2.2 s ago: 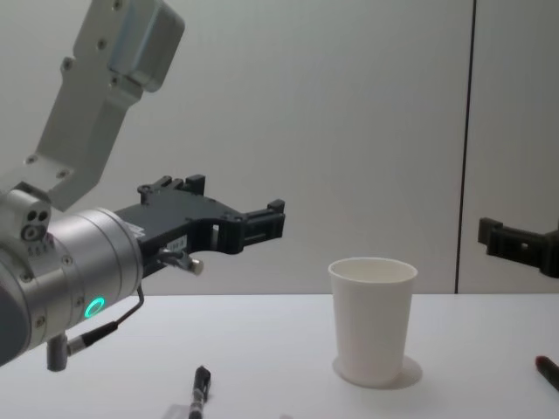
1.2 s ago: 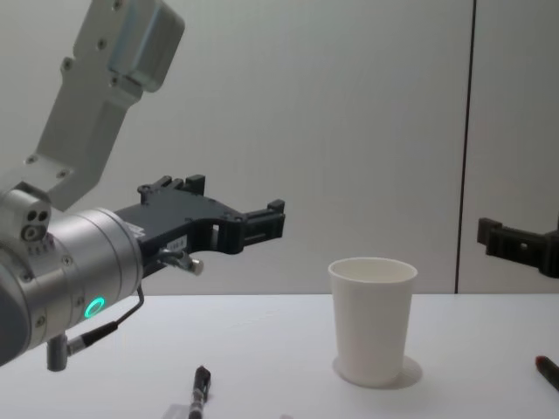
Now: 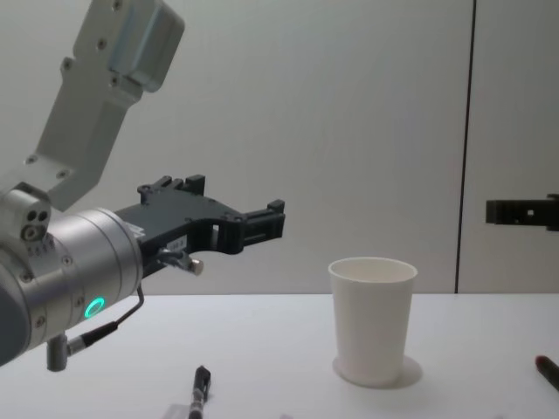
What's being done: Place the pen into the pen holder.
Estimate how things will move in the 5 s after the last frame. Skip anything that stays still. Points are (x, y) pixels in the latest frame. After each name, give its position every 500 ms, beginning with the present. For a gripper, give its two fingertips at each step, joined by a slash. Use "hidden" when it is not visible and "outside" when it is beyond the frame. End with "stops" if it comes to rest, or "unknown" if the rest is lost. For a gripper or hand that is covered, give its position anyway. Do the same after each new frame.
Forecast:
right gripper: (491, 212)/(557, 208) (488, 234)/(557, 227) (487, 265)/(557, 255) (503, 290)/(557, 276) (529, 306)/(557, 292) (529, 322)/(557, 306) (522, 336)/(557, 320) (510, 352)/(557, 336) (514, 357)/(557, 343) (526, 362)/(557, 351) (548, 368)/(557, 362)

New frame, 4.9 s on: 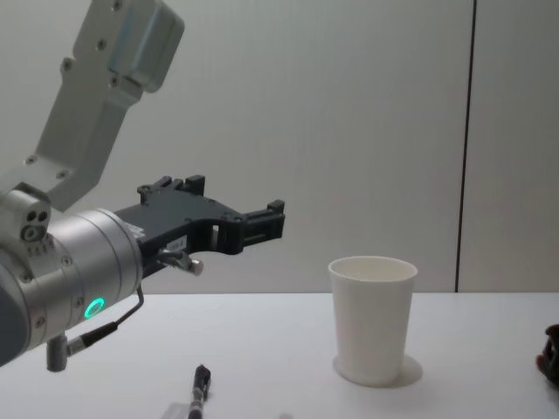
black marker with red ends: (554, 377) (556, 373) (557, 348) (551, 297) (537, 247) (519, 202) (490, 154) (437, 133) (377, 118) (356, 133) (355, 147)
right gripper: (547, 367)/(557, 361) (550, 366)/(557, 360) (548, 337)/(557, 331) (534, 279)/(546, 272) (512, 223)/(525, 215) (490, 170)/(504, 162) (465, 120)/(481, 110) (417, 100)/(433, 90) (363, 88)/(379, 79) (342, 103)/(358, 93) (341, 117)/(358, 107)

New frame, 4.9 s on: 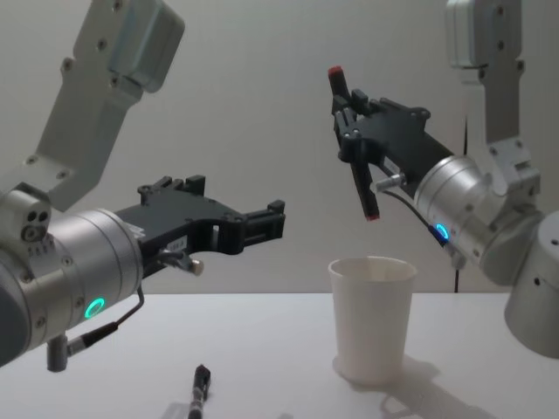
black marker with red ends: (354, 143) (362, 163) (361, 194) (354, 252) (385, 283) (375, 297) (386, 298) (380, 299) stops
right gripper: (340, 113)/(356, 103) (348, 134)/(364, 123) (346, 154)/(364, 144) (332, 166)/(361, 156) (322, 179)/(376, 161) (326, 180)/(393, 159) (353, 170)/(421, 151) (398, 170)/(469, 156) (461, 186)/(535, 175) (503, 207)/(553, 196) (538, 229)/(557, 218)

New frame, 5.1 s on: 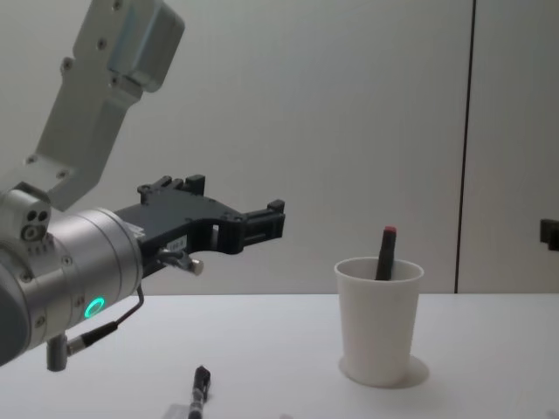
left gripper: (198, 190)/(279, 218) (197, 192)/(277, 221) (196, 195)/(275, 224) (191, 201)/(270, 231) (171, 221)/(249, 252) (153, 242)/(233, 273) (143, 263)/(225, 294) (139, 282)/(222, 311) (141, 301)/(224, 331) (146, 321)/(229, 352) (153, 342)/(234, 373)
right gripper: (545, 233)/(557, 223) (550, 235)/(557, 224) (555, 236)/(557, 226) stops

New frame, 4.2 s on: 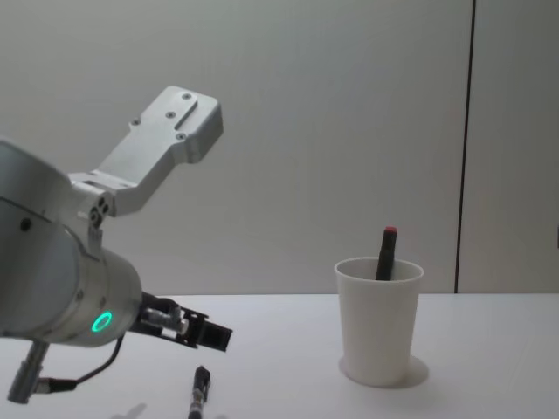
black retractable pen: (198, 402) (198, 402) (198, 402) (198, 402) (198, 402) (198, 402) (189, 403) (174, 406) (185, 405) (186, 394) (179, 346)
left gripper: (142, 309)/(225, 340) (149, 330)/(231, 360) (155, 350)/(237, 381) (159, 368)/(239, 399) (149, 374)/(231, 404) (140, 380)/(222, 409) (147, 392)/(210, 413) (174, 409)/(195, 416) (180, 411)/(193, 417) (177, 398)/(189, 404) (172, 351)/(183, 357)

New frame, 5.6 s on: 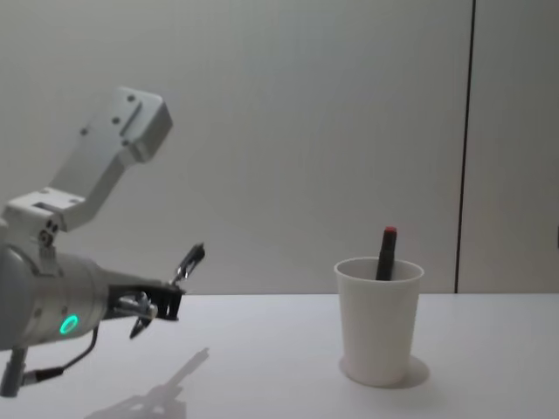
black retractable pen: (169, 289) (188, 227) (217, 177) (254, 143) (296, 137) (328, 161) (359, 185) (379, 202) (390, 211) (393, 214) (394, 215)
left gripper: (166, 295)/(176, 302) (179, 230)/(189, 237) (207, 183)/(216, 189) (242, 150)/(251, 156) (283, 145)/(294, 150) (314, 168)/(324, 174) (345, 192)/(355, 198) (364, 209)/(375, 215) (375, 218)/(385, 225) (378, 221)/(388, 227) (379, 222)/(389, 228)
right gripper: (557, 237)/(557, 227) (557, 237)/(557, 227) (557, 237)/(557, 227) (557, 237)/(557, 227) (557, 237)/(557, 227) (557, 237)/(557, 227) (557, 237)/(557, 227) (557, 237)/(557, 227) (557, 237)/(557, 227) (557, 237)/(557, 227) (557, 223)/(557, 213)

